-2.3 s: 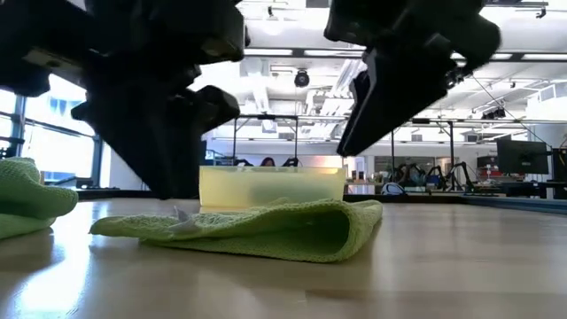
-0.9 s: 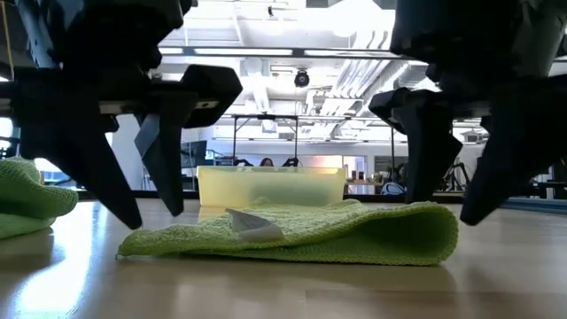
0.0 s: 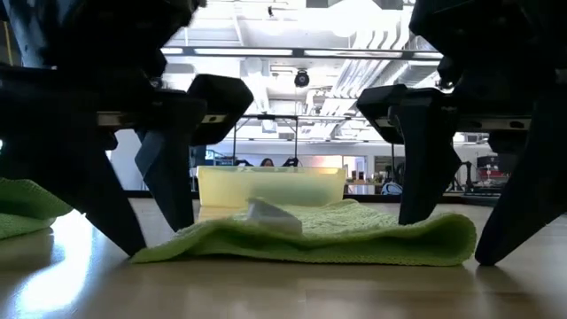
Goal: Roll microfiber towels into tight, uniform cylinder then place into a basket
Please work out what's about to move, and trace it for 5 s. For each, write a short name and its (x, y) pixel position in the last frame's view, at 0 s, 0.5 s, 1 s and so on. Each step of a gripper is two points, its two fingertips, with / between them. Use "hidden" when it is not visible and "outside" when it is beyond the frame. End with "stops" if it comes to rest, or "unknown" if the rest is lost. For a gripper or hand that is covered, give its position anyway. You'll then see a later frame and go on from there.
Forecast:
green microfiber towel: (310, 235) (321, 235) (326, 222) (330, 213) (344, 215) (361, 216) (378, 216) (389, 217) (392, 218) (395, 219) (396, 222)
robot's left gripper: (188, 237)/(148, 252) (181, 243)/(149, 253) (183, 205)/(154, 213) (223, 131)/(188, 144) (229, 124)/(192, 138) (272, 110)/(234, 122) (307, 129)/(272, 143) (374, 150)/(365, 157) (354, 215)/(346, 225) stops
robot's right gripper: (469, 266)/(401, 238) (465, 264)/(447, 258) (450, 193)/(449, 193) (442, 180)/(441, 180) (453, 196)/(453, 196) (453, 163)/(453, 163) (471, 188)/(471, 188) (466, 196)/(466, 196) (479, 201)/(479, 201) (518, 112)/(498, 135) (502, 191)/(463, 185)

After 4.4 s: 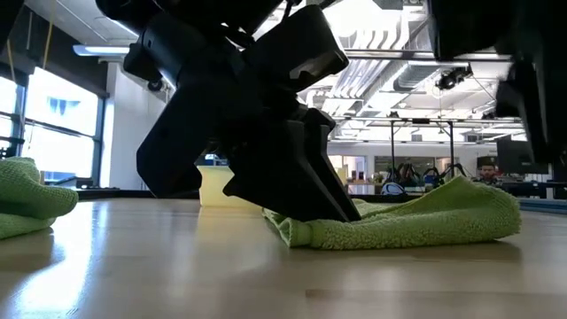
green microfiber towel: (394, 219) (396, 222) (397, 225) (399, 226) (399, 224) (400, 222) (392, 220) (380, 218) (357, 217) (320, 218) (311, 215)
robot's left gripper: (357, 215)/(350, 225) (357, 216)/(350, 225) (357, 217)/(351, 225) (380, 193)/(378, 200) (326, 126)/(321, 128) (308, 126)/(291, 122) (312, 164)/(292, 160) (310, 208)/(299, 221) (256, 216)/(254, 214) (229, 208)/(228, 206) (219, 219)/(218, 218)
robot's right gripper: (555, 143)/(541, 162) (502, 176)/(464, 173) (514, 229)/(461, 211) (563, 272)/(515, 255) (530, 263)/(527, 262) (517, 226)/(517, 226) (490, 220)/(490, 220) (475, 213)/(475, 213) (472, 197)/(472, 197) (427, 208)/(427, 208) (417, 222)/(417, 223)

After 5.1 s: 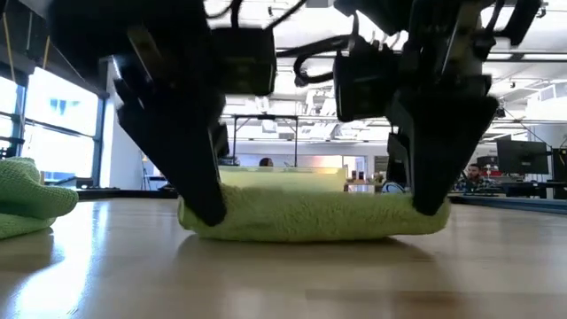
green microfiber towel: (311, 214) (295, 201) (273, 213) (274, 211) (274, 210) (274, 211) (274, 211) (274, 211) (274, 210) (274, 213) (275, 216)
robot's left gripper: (216, 209)/(215, 208) (205, 183)/(204, 181) (198, 219)/(199, 219) (198, 221)/(199, 221) (199, 222)/(199, 222) (200, 221)/(200, 221) (199, 222)/(200, 221) (199, 222)/(199, 222) (199, 222)/(199, 222) (209, 220)/(209, 220) (208, 216)/(208, 215)
robot's right gripper: (426, 214)/(426, 215) (399, 185)/(399, 185) (350, 208)/(350, 212) (401, 162)/(385, 178) (353, 218)/(333, 205) (360, 207)/(338, 197) (362, 111)/(342, 122) (358, 196)/(337, 186) (382, 194)/(359, 188) (365, 213)/(341, 202) (373, 261)/(356, 243)

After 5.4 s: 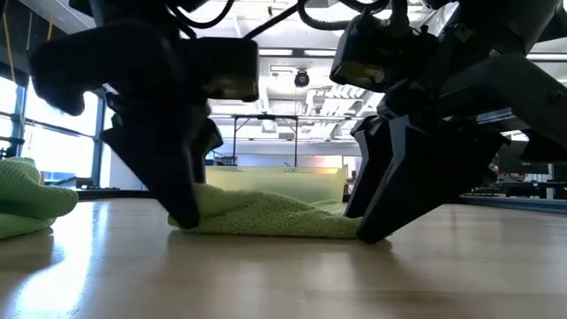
green microfiber towel: (275, 214) (273, 210) (273, 210) (277, 217) (277, 220) (277, 223) (280, 217) (281, 215) (277, 213) (268, 210) (263, 216)
robot's left gripper: (198, 214)/(190, 215) (169, 167)/(142, 163) (219, 144)/(199, 147) (230, 187)/(211, 197) (208, 233)/(191, 244) (174, 246)/(172, 246) (179, 204)/(178, 202) (211, 208)/(211, 207) (195, 222)/(195, 221) (187, 224)/(187, 223) (183, 218)/(184, 217)
robot's right gripper: (375, 263)/(360, 248) (373, 262)/(362, 250) (370, 262)/(361, 250) (369, 261)/(360, 250) (368, 260)/(361, 251) (381, 260)/(380, 259) (375, 203)/(375, 203) (368, 219)/(369, 220) (387, 129)/(373, 153) (368, 171)/(343, 160) (359, 239)/(333, 215)

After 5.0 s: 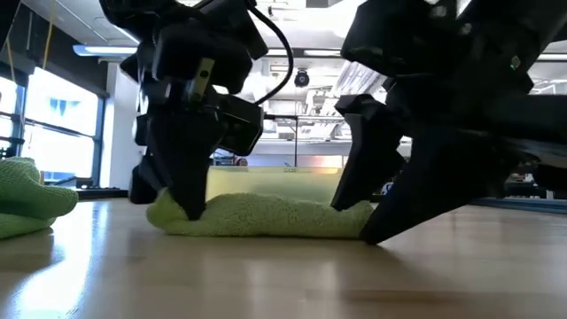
green microfiber towel: (263, 216) (254, 211) (257, 210) (261, 211) (261, 213) (261, 214) (260, 216) (255, 218) stops
robot's left gripper: (183, 218)/(184, 217) (176, 199)/(177, 192) (94, 185)/(89, 177) (188, 24)/(187, 22) (182, 95)/(158, 82) (205, 164)/(172, 161) (209, 195)/(184, 203) (183, 233)/(154, 237) (158, 242)/(142, 232) (172, 239)/(168, 225) (188, 233)/(187, 217)
robot's right gripper: (359, 239)/(333, 215) (355, 236)/(352, 233) (373, 248)/(372, 248) (383, 260)/(382, 260) (402, 265)/(402, 265) (380, 259)/(380, 259) (349, 239)/(349, 239) (370, 236)/(367, 242) (388, 156)/(375, 162) (378, 120)/(331, 122) (363, 202)/(327, 190)

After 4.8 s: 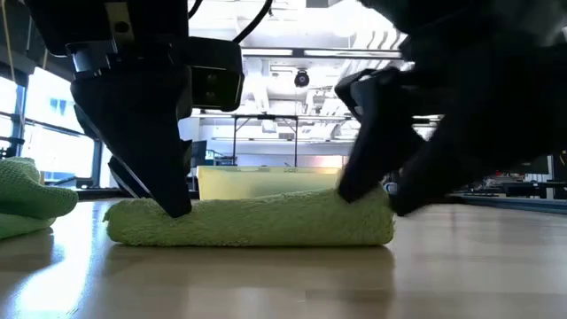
green microfiber towel: (252, 221) (255, 220) (260, 221) (277, 217) (289, 214) (279, 210) (269, 207) (266, 207) (264, 208) (261, 208) (258, 214)
robot's left gripper: (181, 237)/(179, 222) (191, 232)/(190, 216) (190, 221)/(174, 198) (164, 193)/(131, 165) (158, 108)/(110, 72) (214, 144)/(194, 143) (206, 184)/(197, 187) (171, 226)/(169, 227) (174, 242)/(172, 243) stops
robot's right gripper: (382, 204)/(338, 191) (378, 233)/(347, 213) (368, 238)/(353, 226) (373, 243)/(372, 243) (410, 215)/(409, 215) (356, 207)/(356, 207) (355, 207)/(355, 208) (346, 162)/(345, 170) (351, 101)/(346, 103) (357, 156)/(333, 148) (359, 219)/(336, 204)

